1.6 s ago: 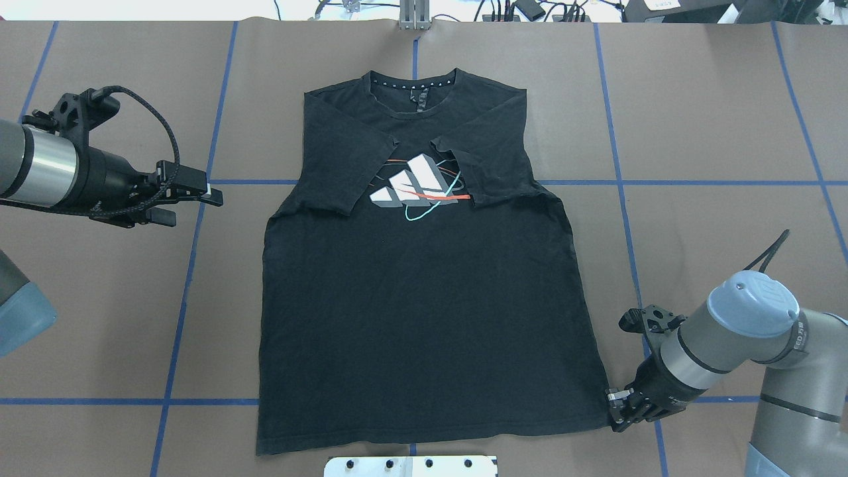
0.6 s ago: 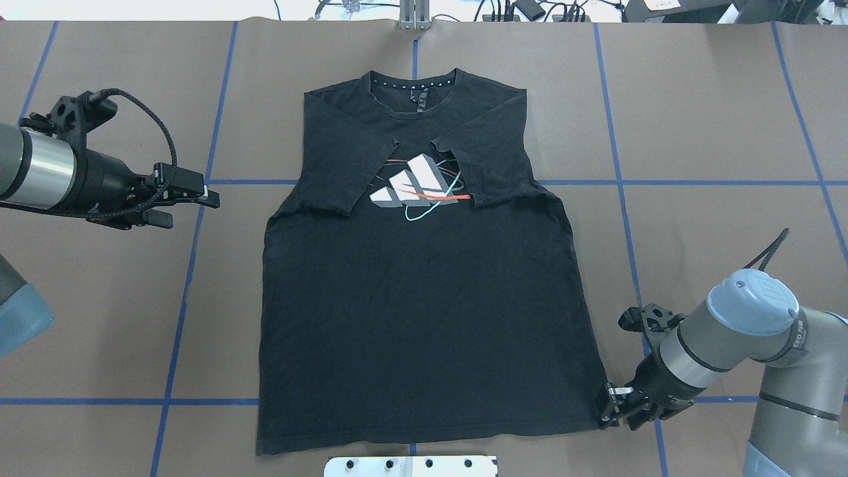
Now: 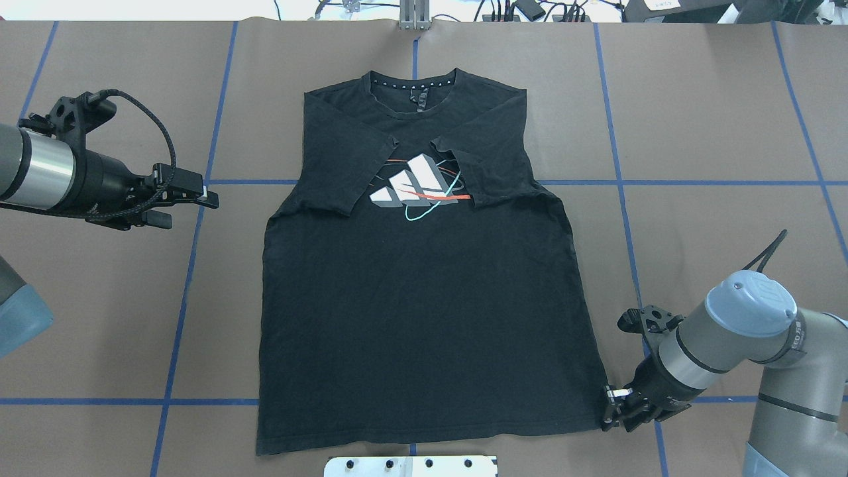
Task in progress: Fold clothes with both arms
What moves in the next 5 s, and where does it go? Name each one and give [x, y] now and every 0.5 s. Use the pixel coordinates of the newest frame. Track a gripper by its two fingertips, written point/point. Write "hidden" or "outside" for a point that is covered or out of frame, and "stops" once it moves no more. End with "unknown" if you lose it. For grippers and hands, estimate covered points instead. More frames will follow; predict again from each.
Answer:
robot's left gripper: [174, 221]/[217, 203] [173, 221]/[216, 203] [173, 221]/[216, 203] [172, 221]/[215, 203] [171, 222]/[214, 204] [171, 224]/[214, 205] [185, 254]/[228, 237] [227, 332]/[271, 312] [254, 402]/[296, 378] [239, 421]/[281, 396] [238, 435]/[281, 411]
robot's right gripper: [602, 427]/[624, 427] [602, 427]/[623, 427] [602, 428]/[622, 428] [602, 427]/[622, 428] [611, 426]/[612, 426] [609, 418]/[610, 418] [599, 393]/[600, 393] [589, 375]/[590, 375] [589, 367]/[590, 367] [584, 361]/[586, 361] [582, 357]/[583, 357]

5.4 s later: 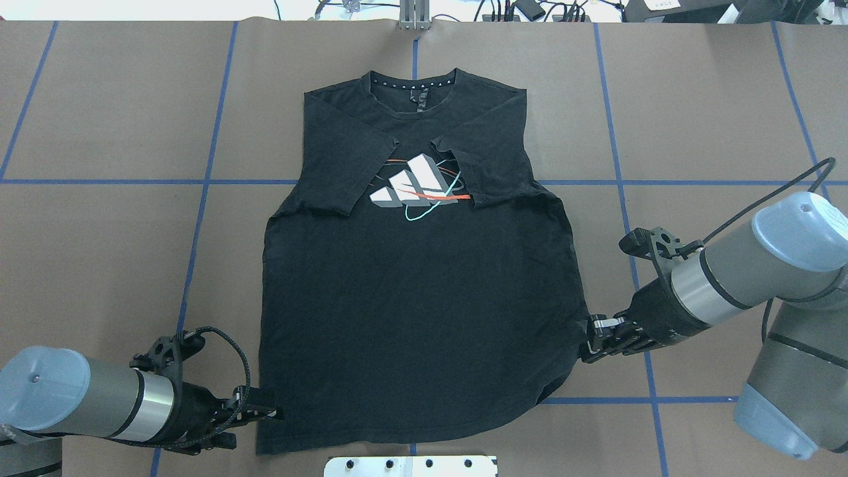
black T-shirt: [419, 272] [419, 272] [419, 272] [418, 271] [418, 271] [417, 270] [417, 270] [417, 270] [417, 269] [419, 269] [419, 297]
robot's left gripper: [238, 440]/[282, 417] [242, 444]/[286, 421] [251, 458]/[295, 436] [256, 460]/[295, 440] [258, 460]/[295, 441] [259, 459]/[294, 441] [260, 458]/[294, 441] [279, 451]/[286, 448] [282, 444]/[283, 443] [281, 435]/[282, 434] [249, 464]/[250, 463]
robot's right gripper: [582, 357]/[583, 357] [582, 357]/[583, 357] [581, 357]/[582, 357] [582, 356]/[583, 356] [585, 352]/[586, 352] [586, 351]/[587, 351] [586, 351]/[587, 351] [587, 348]/[588, 348] [588, 347]/[589, 347] [609, 350]/[610, 350] [650, 387]/[651, 388]

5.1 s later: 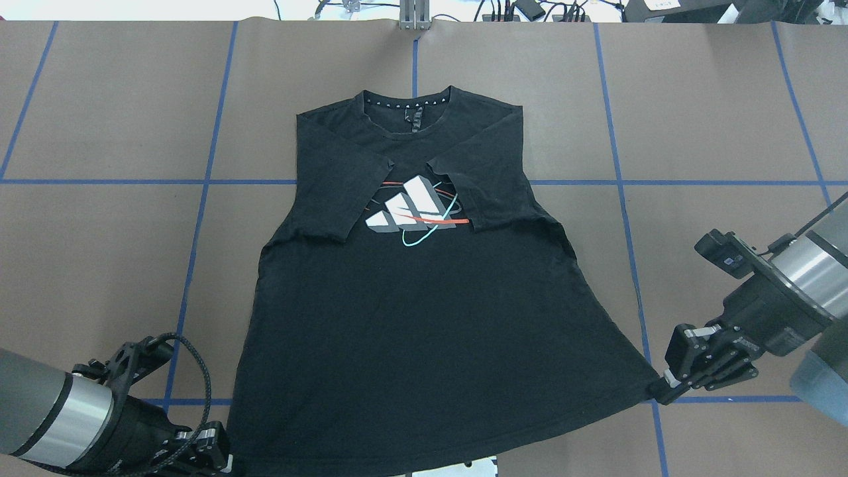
black T-shirt: [419, 302] [412, 314] [415, 263] [414, 233] [413, 221] [411, 210] [405, 202] stops
robot's left gripper: [244, 472]/[246, 471] outside [247, 356]/[249, 355] [262, 235]/[263, 233] [264, 161]/[265, 160] [264, 146]/[265, 145] [245, 136]/[246, 135] [244, 130]/[245, 129] [255, 124]/[256, 123] [271, 126]/[273, 125] [260, 134]/[280, 112]
robot's right gripper: [653, 394]/[654, 395] [651, 415]/[652, 416] [607, 297]/[608, 298] [602, 220]/[603, 221] [579, 173]/[580, 173] [573, 136]/[574, 136] [562, 113]/[563, 113] [561, 105]/[562, 105] [558, 104]/[559, 105] [555, 111]/[556, 112] [552, 111]/[562, 118]

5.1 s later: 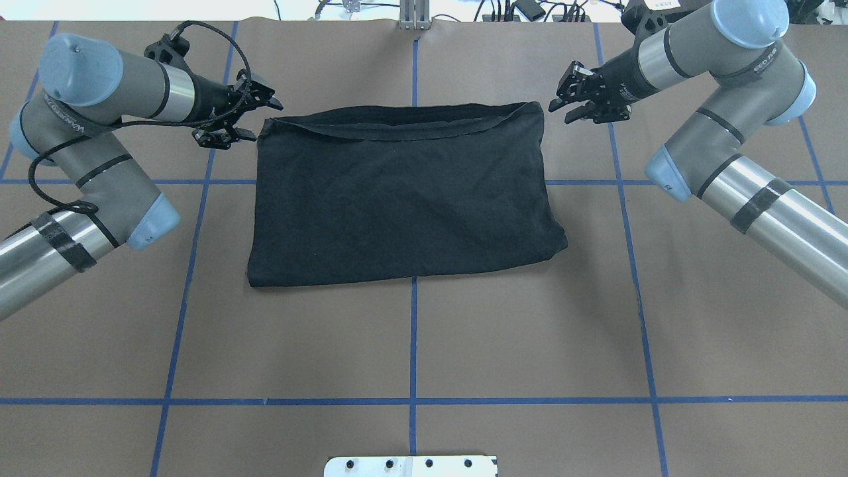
black T-shirt: [403, 196] [403, 196] [403, 196] [403, 196] [403, 196] [404, 197] [422, 224] [434, 275] [441, 301] [444, 307] [444, 307]
robot's left gripper: [256, 134]/[278, 108] [239, 126]/[269, 90] [236, 117]/[265, 80] [232, 118]/[262, 78] [232, 118]/[262, 78] [230, 117]/[260, 77] [228, 116]/[258, 76] [222, 122]/[252, 83] [220, 126]/[250, 88] [232, 132]/[263, 94] [254, 206]/[289, 173]
robot's right gripper: [551, 110]/[564, 119] [545, 110]/[580, 136] [544, 164]/[579, 191] [537, 216]/[574, 240] [533, 231]/[564, 250] [544, 247]/[547, 248] [549, 303]/[550, 304] [524, 412]/[525, 412] [509, 448]/[512, 449] [483, 400]/[523, 408] [502, 290]/[543, 307]

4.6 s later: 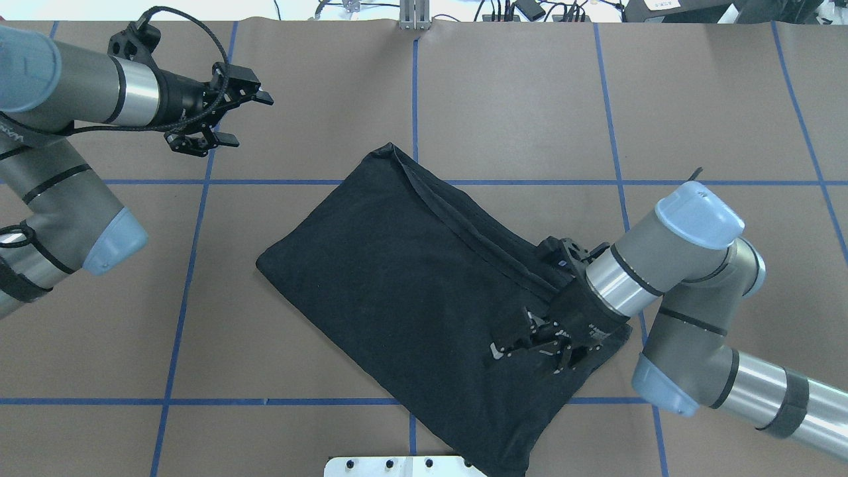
black T-shirt: [444, 307] [444, 307] [444, 307] [444, 307] [444, 307] [444, 307] [444, 307] [445, 306] [437, 288] [428, 270] [420, 252]
robot's left gripper: [239, 143]/[271, 105] [255, 225]/[290, 194] [245, 258]/[281, 230] [247, 270]/[282, 243] [251, 279]/[285, 255] [253, 283]/[286, 260] [260, 281]/[286, 262] [275, 273]/[278, 271] [273, 249]/[274, 248] [296, 173]/[297, 172] [307, 113]/[308, 113]
robot's right gripper: [486, 371]/[528, 381] [506, 274]/[547, 292] [510, 258]/[550, 277] [513, 255]/[553, 275] [517, 253]/[556, 273] [518, 251]/[557, 272] [520, 248]/[560, 269] [525, 246]/[564, 268] [529, 241]/[568, 263] [533, 239]/[571, 261] [540, 236]/[578, 259]

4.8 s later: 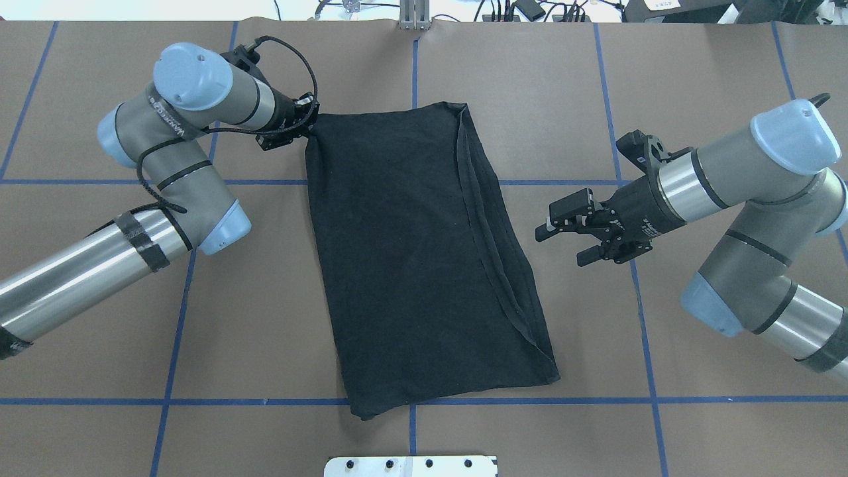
black T-shirt: [424, 260] [414, 244] [405, 228] stops
robot's left gripper: [309, 134]/[310, 133] [317, 97]/[318, 97] [330, 81]/[331, 80] [317, 78]/[348, 59] [289, 91]/[329, 67] [237, 130]/[279, 105] [207, 148]/[250, 124] [185, 161]/[229, 140] stops
robot's right gripper: [536, 237]/[575, 260] [541, 235]/[579, 258] [543, 233]/[581, 256] [541, 222]/[578, 245] [509, 221]/[549, 243] [463, 243]/[511, 260] [457, 293]/[510, 292] [469, 313]/[514, 301] [474, 319]/[514, 304] [481, 315]/[508, 304] [490, 307]/[514, 296]

